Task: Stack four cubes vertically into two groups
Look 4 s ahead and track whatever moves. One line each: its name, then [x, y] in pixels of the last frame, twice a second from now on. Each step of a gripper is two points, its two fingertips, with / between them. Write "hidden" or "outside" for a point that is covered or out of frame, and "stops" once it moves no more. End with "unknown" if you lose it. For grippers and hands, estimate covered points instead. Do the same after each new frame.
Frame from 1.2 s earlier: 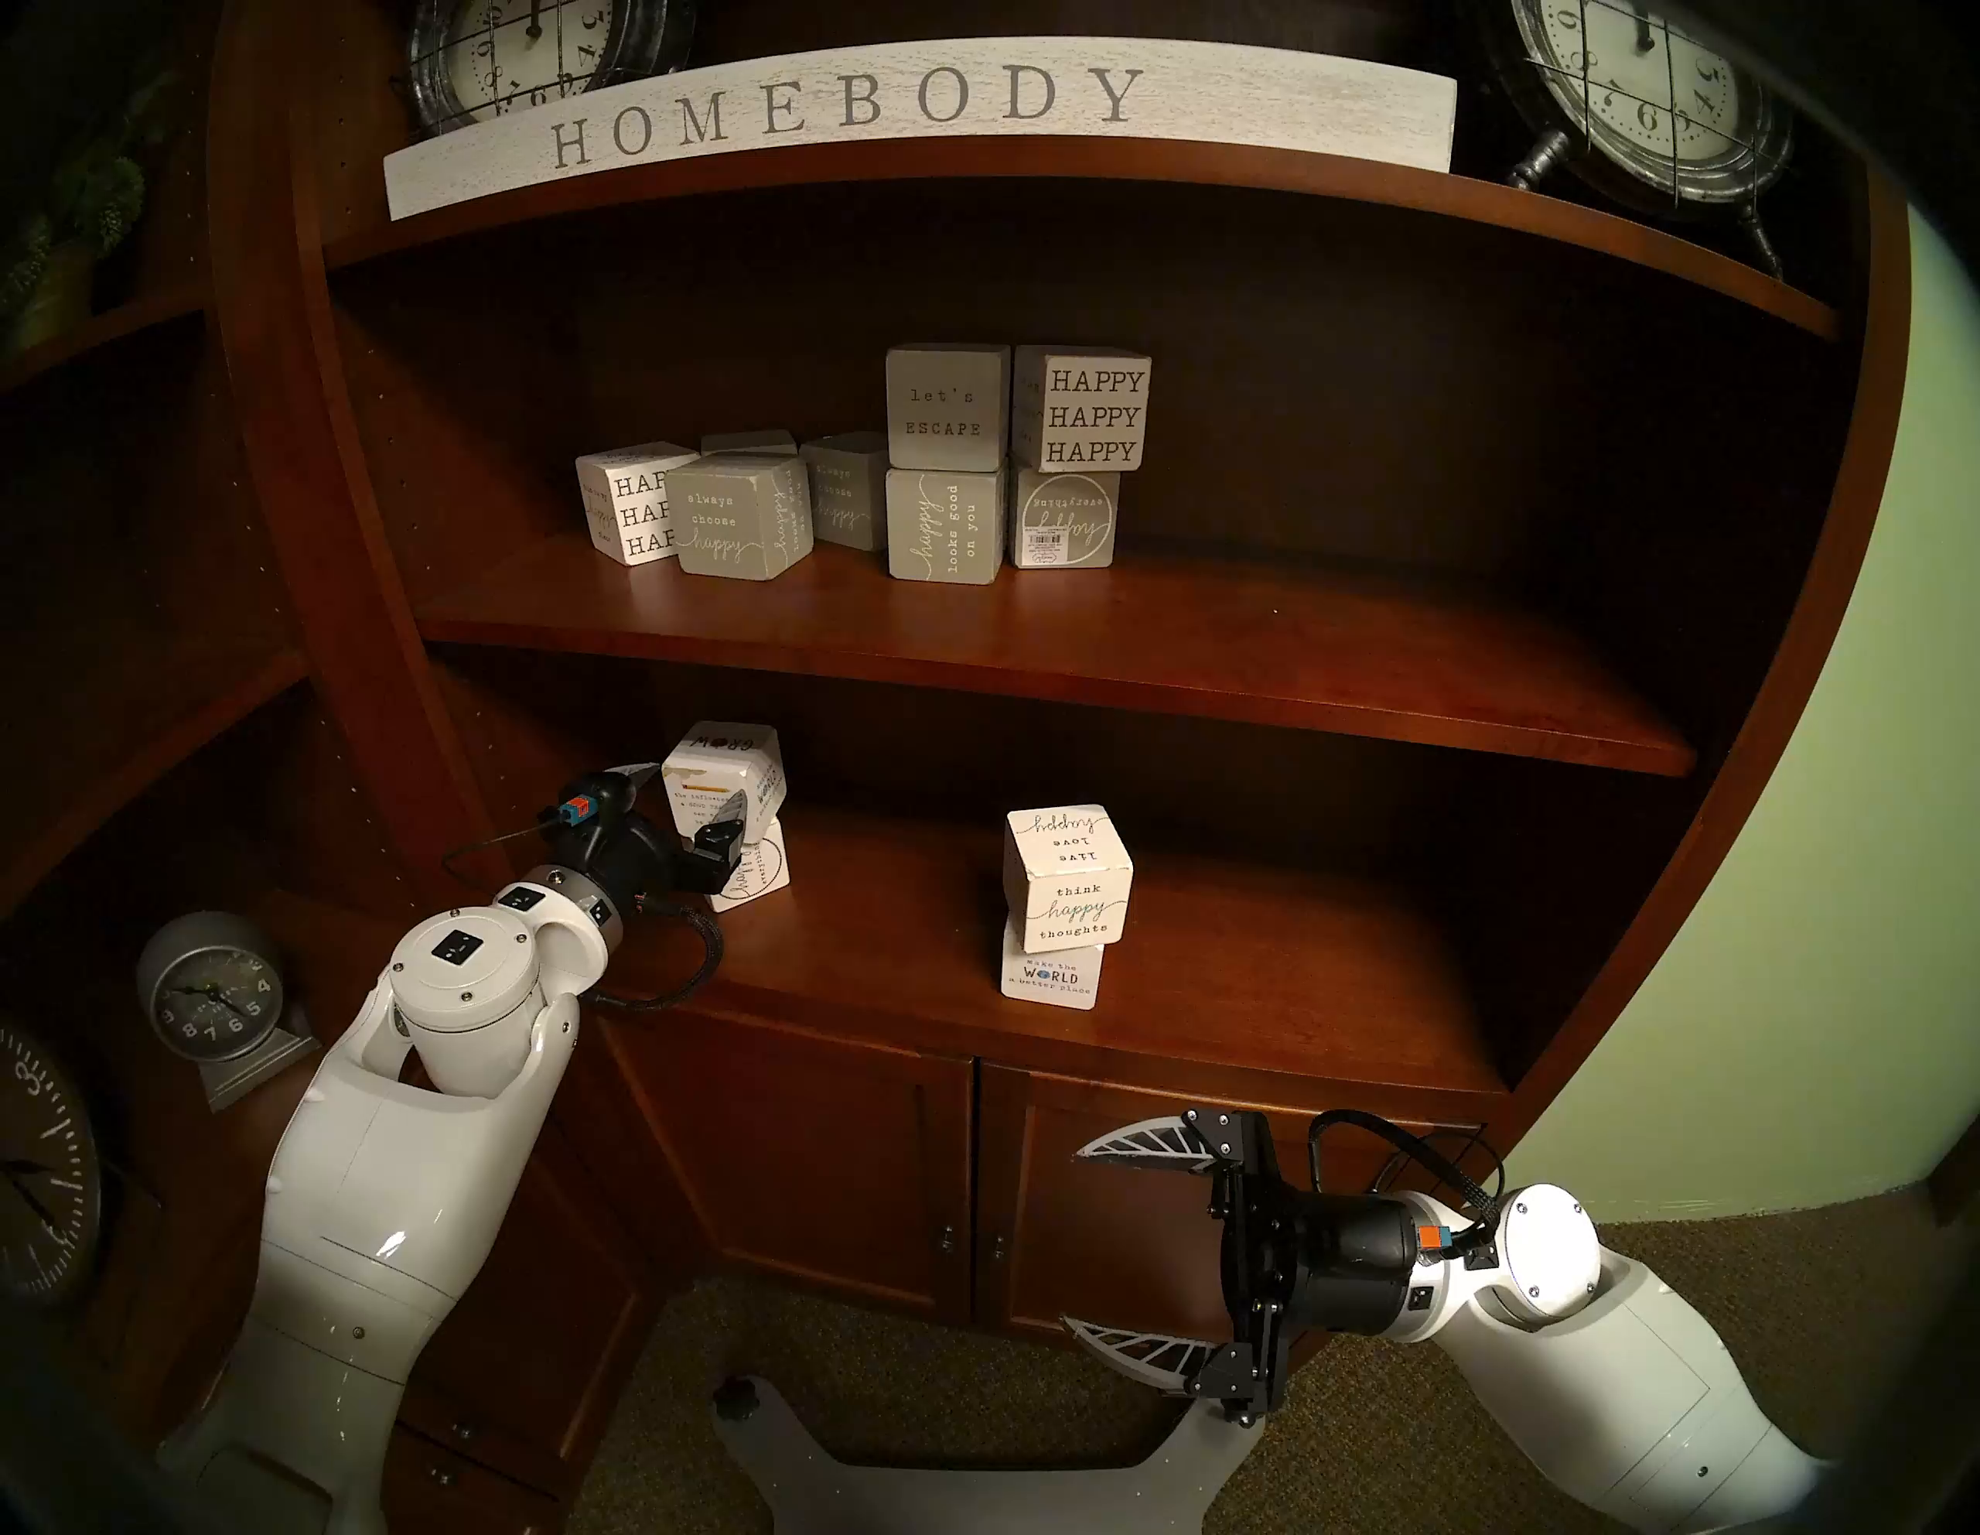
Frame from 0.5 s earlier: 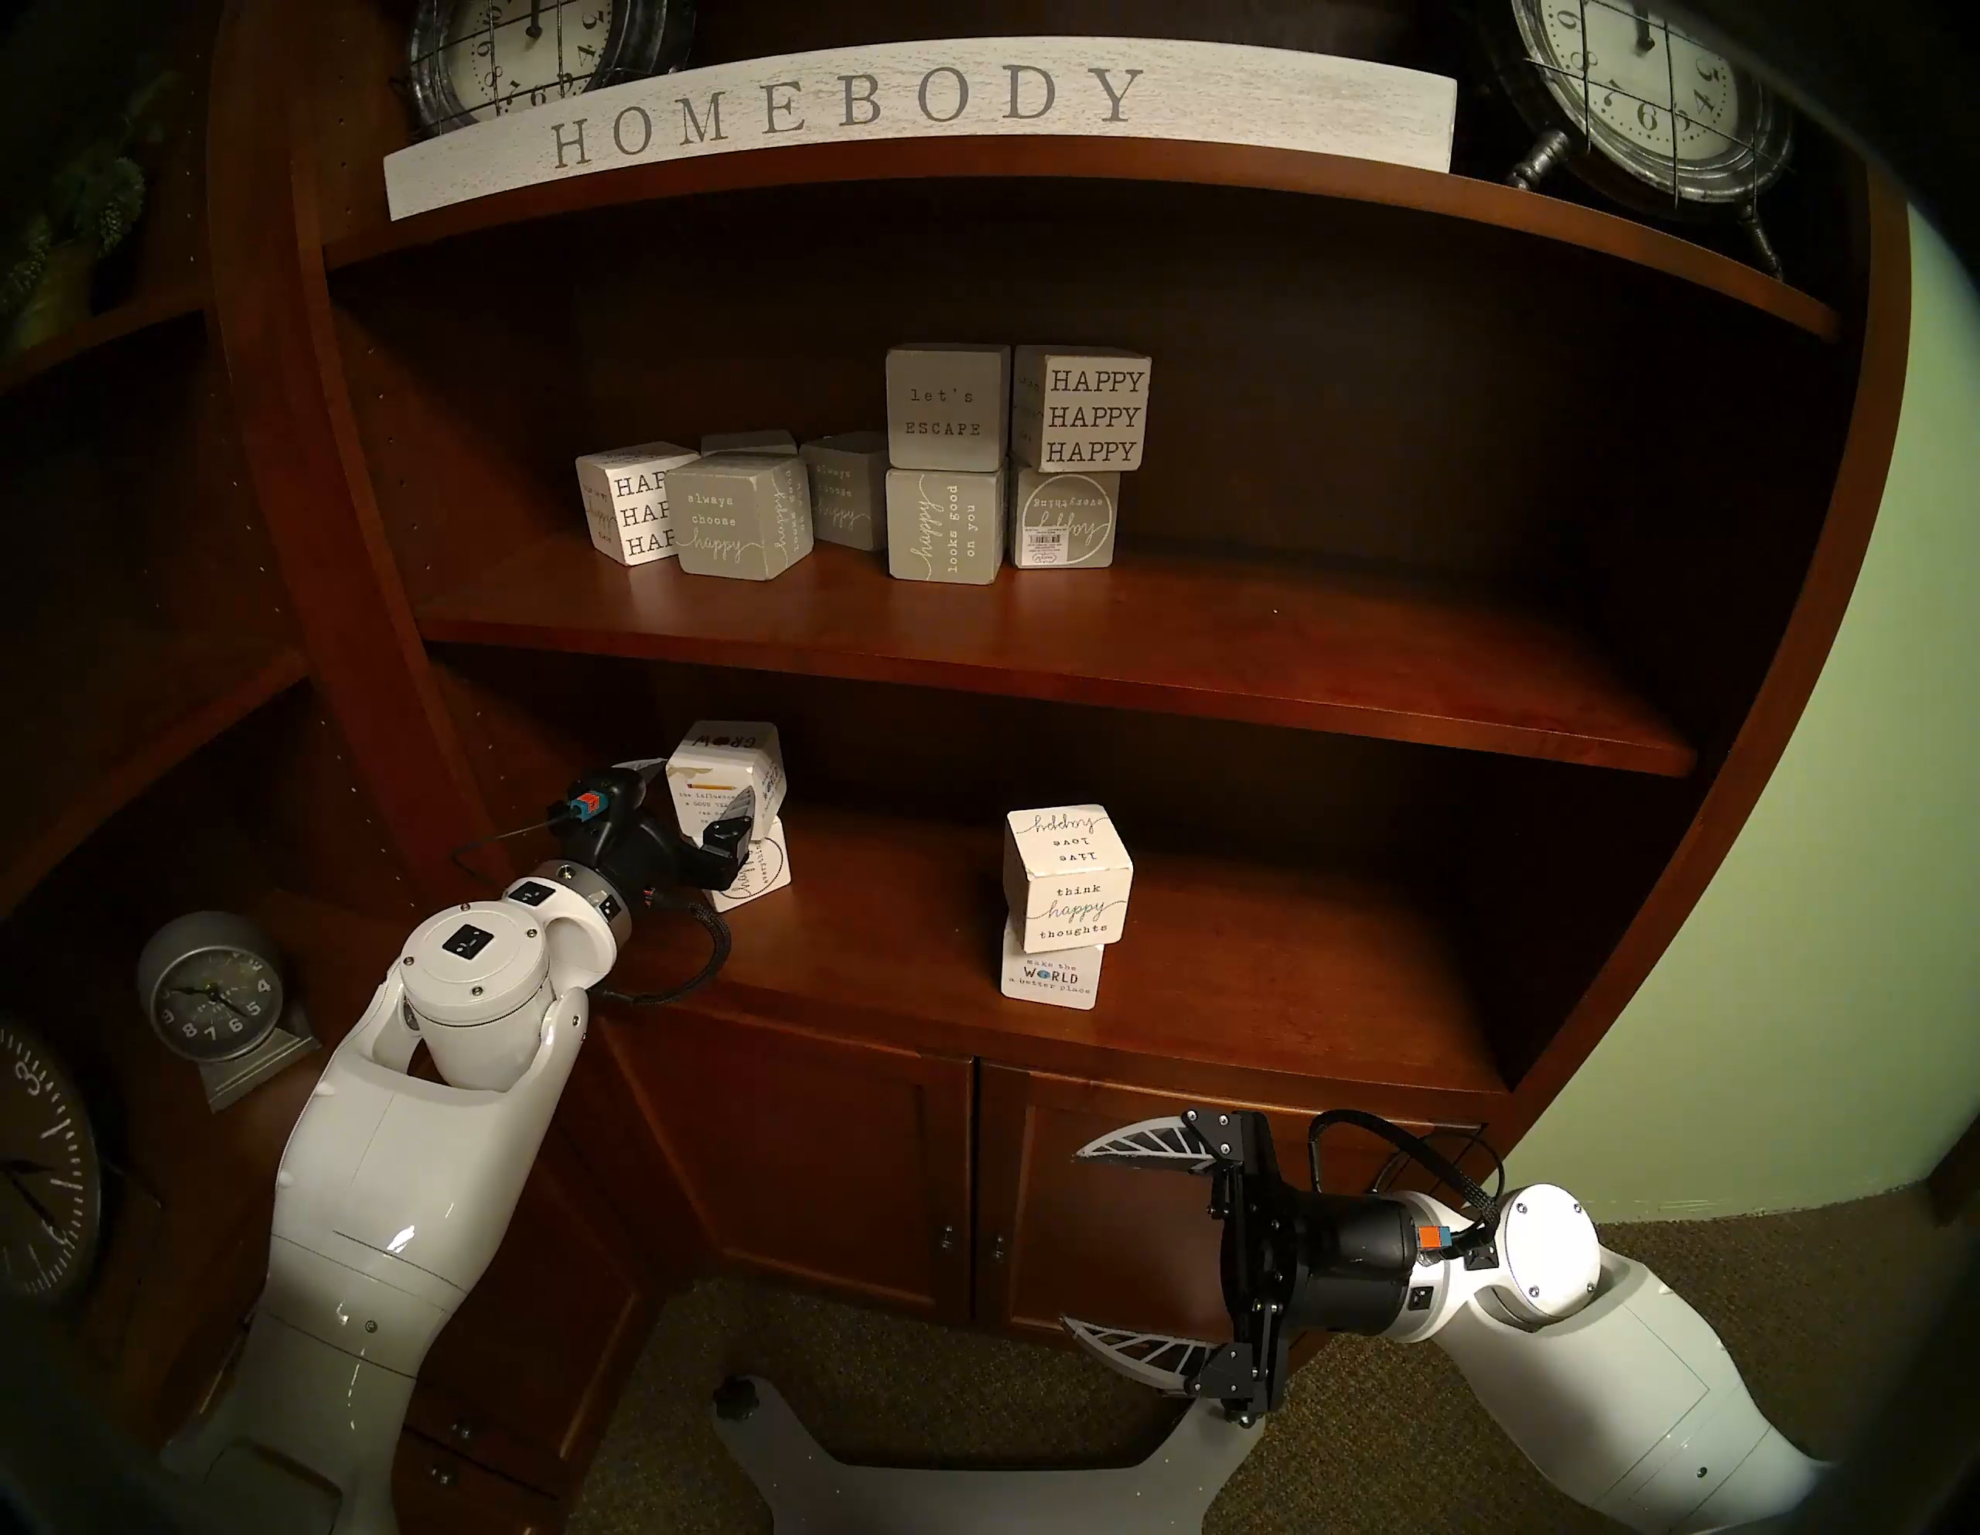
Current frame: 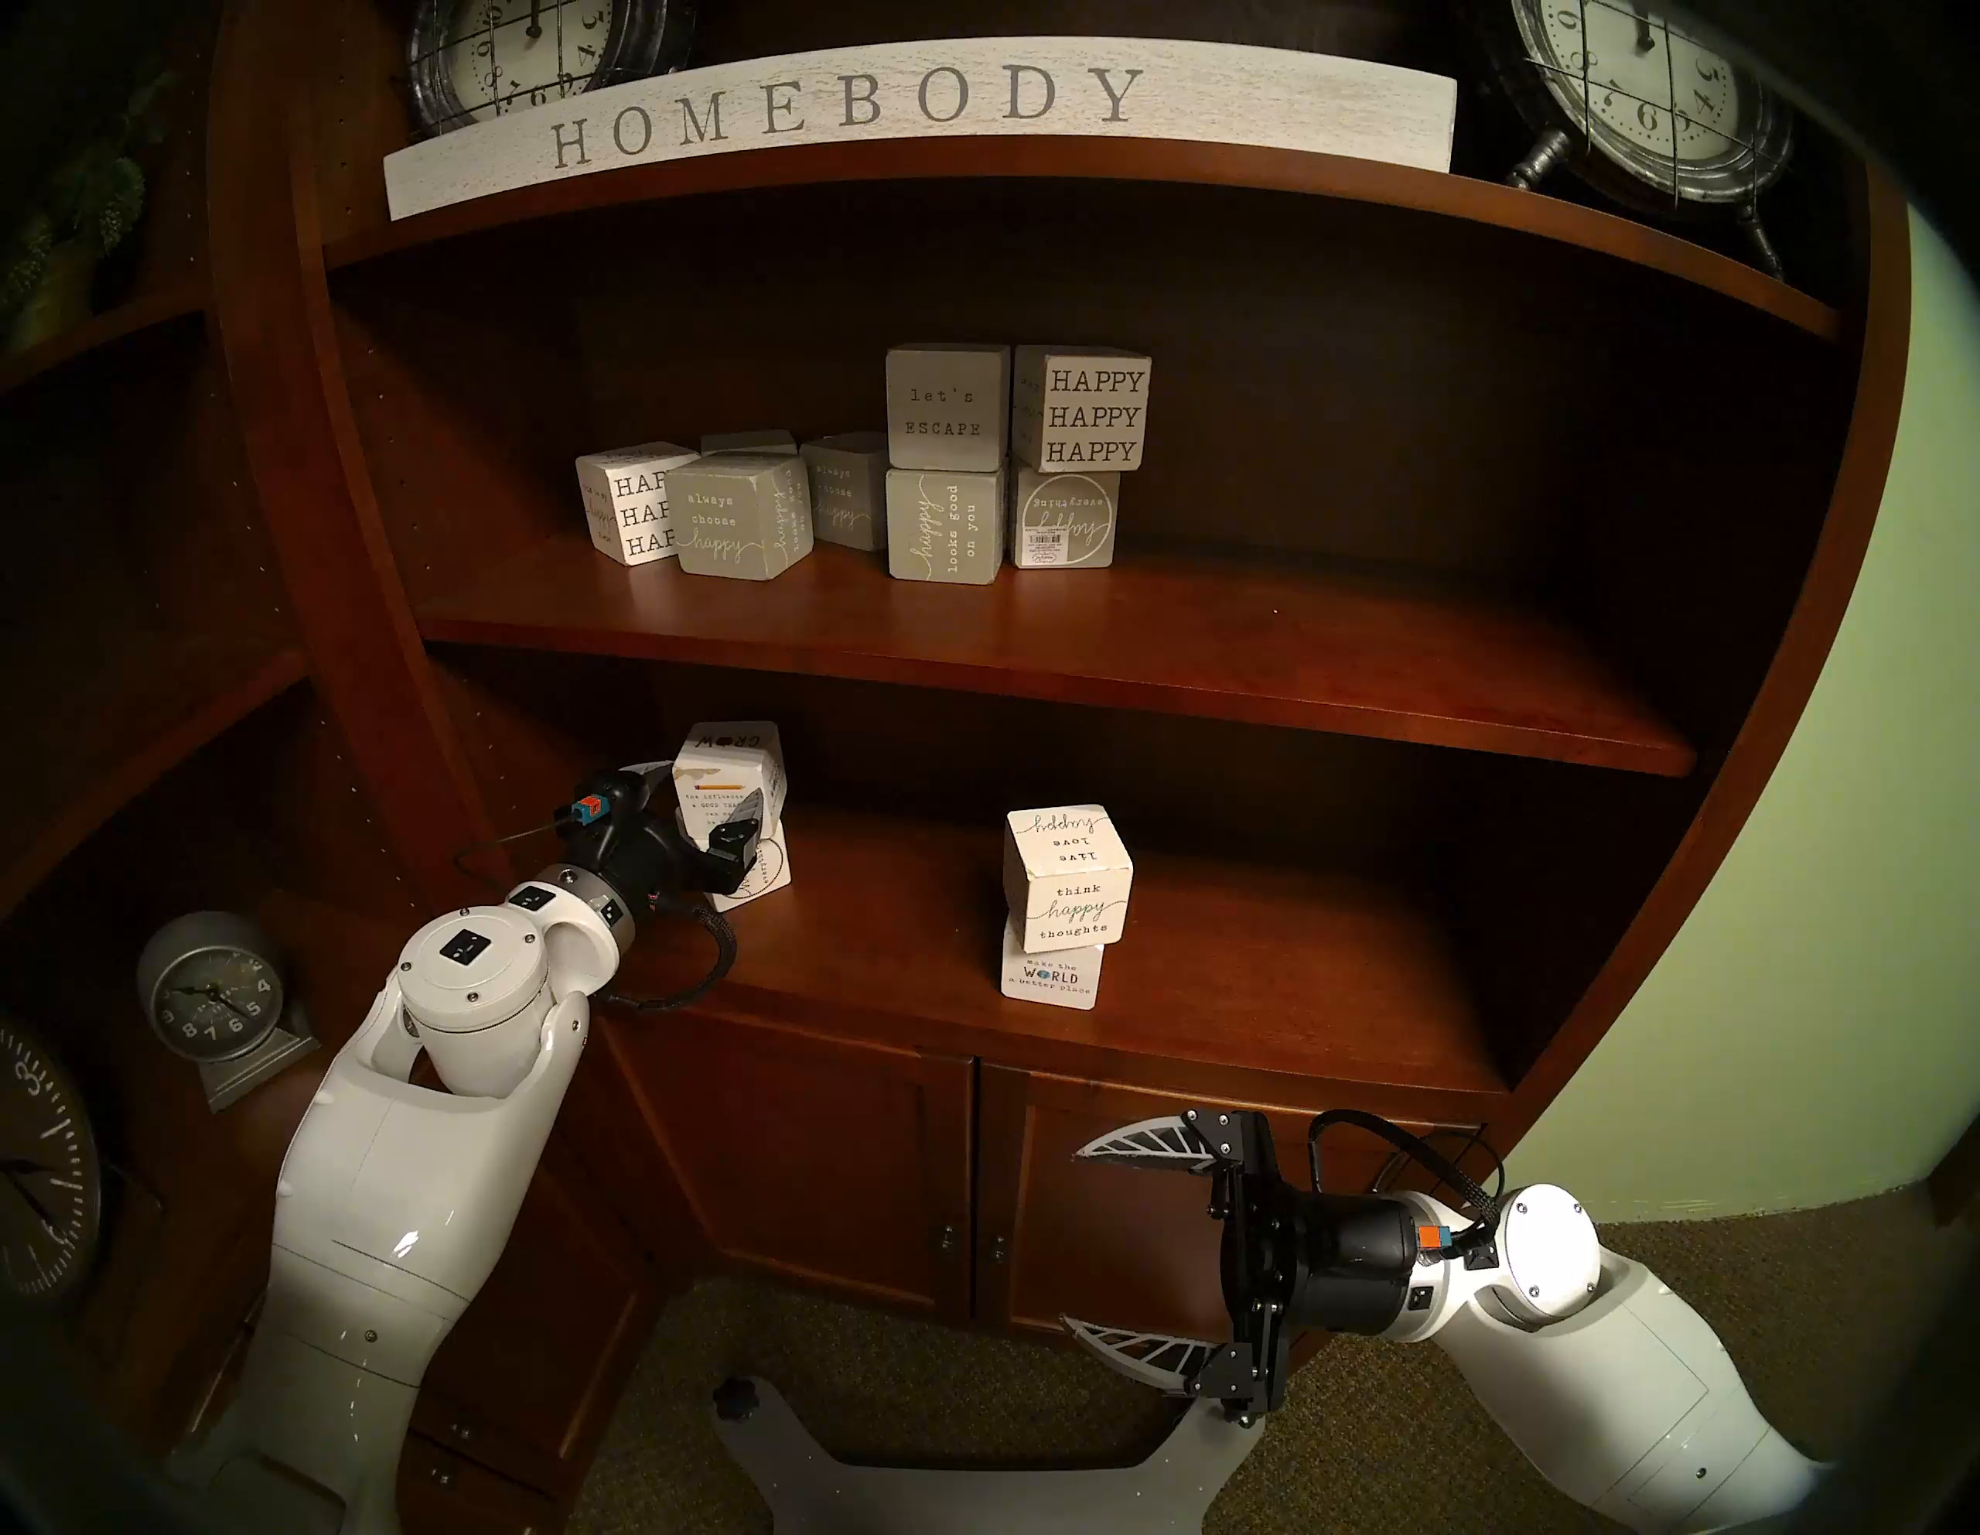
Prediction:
robot's left gripper: [671, 757]/[756, 781] [674, 767]/[759, 791] [676, 764]/[763, 787] [665, 759]/[753, 783] [629, 719]/[725, 750] [614, 793]/[710, 831] [604, 898]/[694, 952] [577, 948]/[668, 1019] [575, 961]/[666, 1035]

